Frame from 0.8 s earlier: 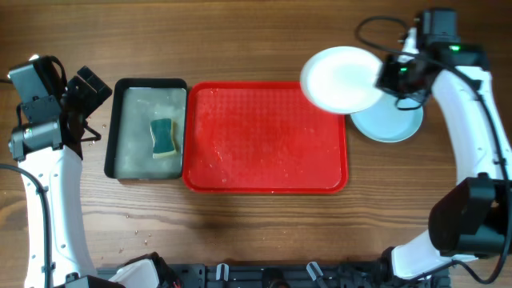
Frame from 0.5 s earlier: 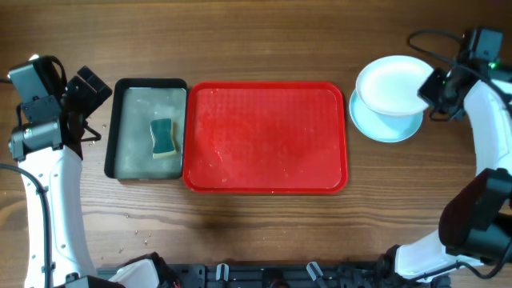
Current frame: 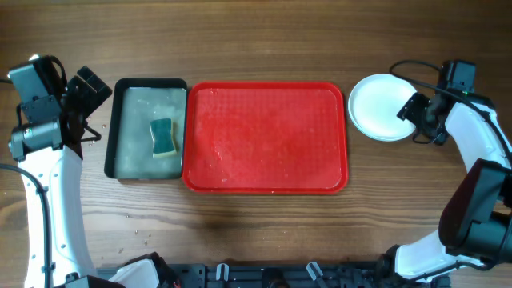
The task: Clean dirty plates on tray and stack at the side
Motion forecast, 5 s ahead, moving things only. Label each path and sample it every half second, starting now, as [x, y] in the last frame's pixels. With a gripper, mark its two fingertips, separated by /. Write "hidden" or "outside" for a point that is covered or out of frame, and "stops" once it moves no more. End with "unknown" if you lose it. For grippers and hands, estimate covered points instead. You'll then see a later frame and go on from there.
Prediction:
white plate: [384, 107] [384, 107] [384, 107] [381, 118] stops
robot's right gripper: [405, 114]/[429, 130] [371, 114]/[371, 114] [366, 128]/[366, 128] [362, 124]/[367, 126] [349, 98]/[385, 106] [343, 93]/[380, 98] [400, 94]/[457, 94] [387, 141]/[437, 134] [365, 146]/[406, 143] stops

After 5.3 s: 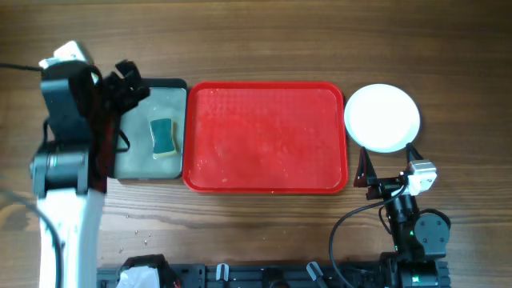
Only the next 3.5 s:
robot's left gripper: [91, 89]/[132, 66] [49, 199]/[100, 178] [83, 221]/[127, 201] [96, 147]/[135, 138] [118, 159]/[152, 146] [126, 152]/[170, 152] stops

